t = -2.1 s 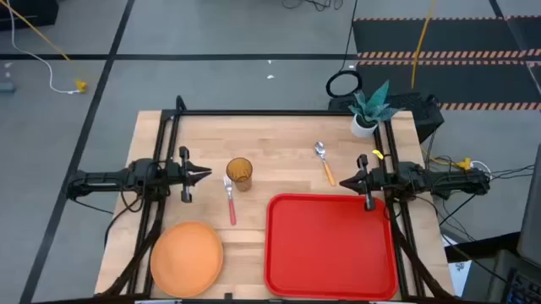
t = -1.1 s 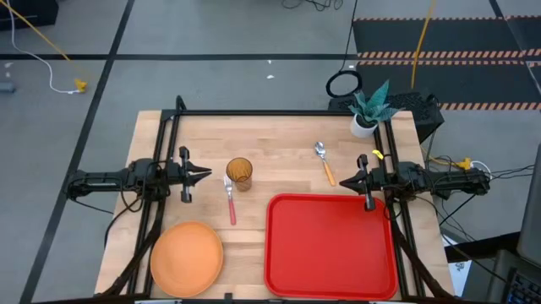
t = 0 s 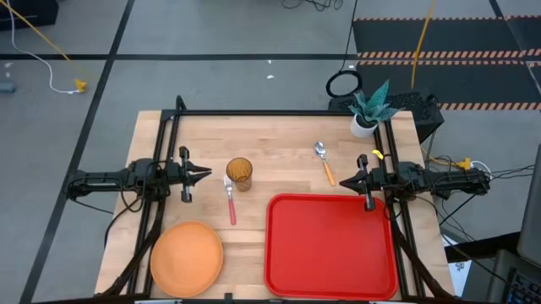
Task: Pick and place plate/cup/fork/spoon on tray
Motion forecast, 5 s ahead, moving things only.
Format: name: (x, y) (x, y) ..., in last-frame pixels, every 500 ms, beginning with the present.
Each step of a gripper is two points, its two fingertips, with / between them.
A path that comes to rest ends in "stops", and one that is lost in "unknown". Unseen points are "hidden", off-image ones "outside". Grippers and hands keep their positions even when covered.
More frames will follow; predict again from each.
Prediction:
robot's left gripper: (211, 170)/(212, 173) (211, 170)/(212, 173) (211, 170)/(212, 173) (211, 171)/(212, 173) (211, 170)/(211, 172) (199, 169)/(199, 169) (195, 156)/(195, 156) (207, 145)/(207, 145) (233, 162)/(233, 162) (239, 178)/(238, 185) (243, 174)/(243, 187)

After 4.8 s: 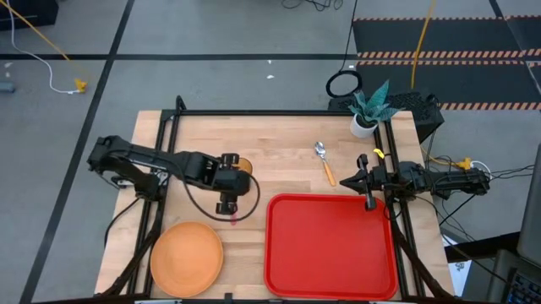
amber plastic cup: (240, 173) (240, 173) (242, 176) (258, 184) (268, 196) (292, 197) (289, 201) (285, 205) stops
robot's left gripper: (242, 179)/(240, 191) (244, 174)/(243, 186) (243, 186)/(243, 186) (255, 198)/(255, 198) (256, 214)/(256, 215) (280, 207)/(280, 208) (282, 212)/(281, 212) (280, 215)/(279, 216) (281, 213)/(280, 215) (280, 213)/(279, 216) (283, 203)/(281, 211)

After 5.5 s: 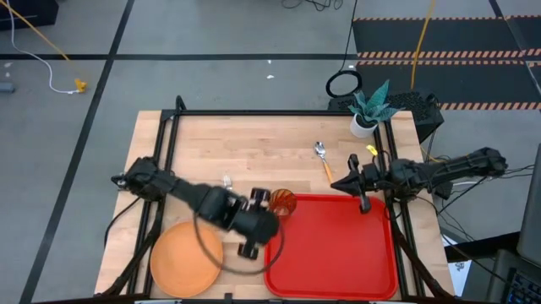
orange plate: (187, 258) (187, 258) (187, 258) (187, 258) (187, 258) (189, 256) (200, 249) (219, 236) (237, 220) (249, 212) (265, 207)
robot's left gripper: (273, 221)/(271, 230) (245, 257)/(245, 267) (226, 286)/(227, 296) (212, 283)/(216, 298) (207, 277)/(211, 288) (207, 276)/(210, 283) (208, 274)/(208, 275) (220, 268)/(220, 268) (230, 254)/(230, 254) (237, 244)/(237, 244) (250, 238)/(250, 239)
robot's right gripper: (331, 186)/(331, 186) (322, 205)/(322, 205) (321, 223)/(321, 223) (329, 236)/(329, 236) (334, 241)/(334, 241) (335, 242)/(335, 242) (318, 247)/(318, 247) (297, 254)/(297, 254) (290, 253)/(289, 248) (291, 253)/(289, 247) (291, 246)/(290, 240)

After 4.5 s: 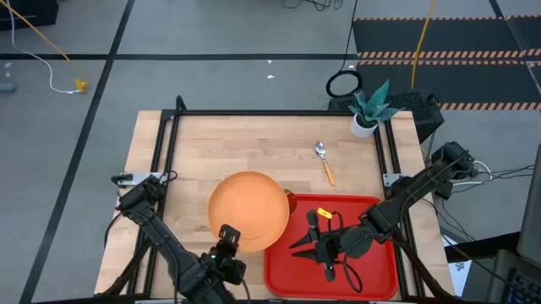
orange plate: (249, 212) (265, 207) (276, 207) (287, 207) (298, 209) (320, 220) (341, 235) (330, 243) (321, 247) stops
robot's left gripper: (237, 244)/(237, 244) (250, 238)/(250, 239) (260, 236)/(259, 237) (266, 234)/(265, 235) (271, 233)/(269, 243) (263, 242)/(263, 255) (265, 239)/(265, 252) (268, 231)/(269, 244) (269, 228)/(271, 241) (271, 222)/(273, 235) (271, 221)/(273, 234)
robot's right gripper: (291, 253)/(289, 247) (291, 246)/(290, 240) (294, 245)/(293, 240) (295, 242)/(295, 241) (307, 247)/(307, 247) (329, 255)/(329, 255) (347, 272)/(347, 272) (336, 281)/(336, 281) (330, 282)/(329, 281) (327, 284)/(326, 281) (323, 285)/(322, 282)

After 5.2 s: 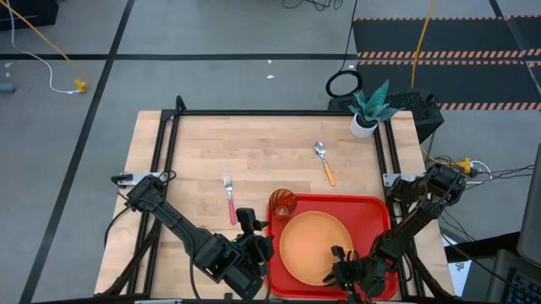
robot's left gripper: (271, 221)/(274, 234) (271, 223)/(273, 236) (251, 216)/(256, 228) (232, 205)/(240, 214) (218, 193)/(226, 199) (219, 194)/(228, 198) (206, 189)/(216, 192) (222, 196)/(232, 197) (224, 195)/(234, 196) (226, 195)/(230, 196) (227, 195)/(230, 196)
robot's right gripper: (323, 287)/(322, 283) (324, 297)/(321, 288) (328, 258)/(327, 249) (338, 210)/(340, 201) (341, 205)/(343, 195) stops

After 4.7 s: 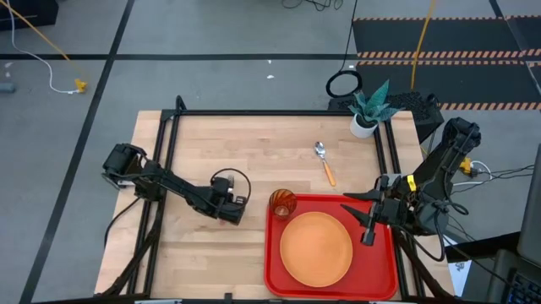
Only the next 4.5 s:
fork with pink handle: (232, 199) hidden hidden hidden hidden hidden (256, 177) (250, 194) (251, 211) (274, 239)
robot's left gripper: (228, 196)/(229, 196) (228, 195)/(229, 195) (232, 193)/(232, 193) (236, 195)/(237, 196) (234, 195)/(241, 199) (236, 190)/(237, 190) (248, 173)/(248, 173) (255, 192)/(255, 193) (252, 205)/(252, 205) (277, 236)/(277, 237)
robot's right gripper: (342, 202)/(345, 193) (342, 204)/(344, 194) (342, 204)/(344, 194) (341, 205)/(344, 195) (341, 206)/(343, 197) (341, 206)/(343, 196) (332, 204)/(335, 195) (315, 221)/(317, 211) (298, 241)/(301, 228) (281, 257)/(285, 237)

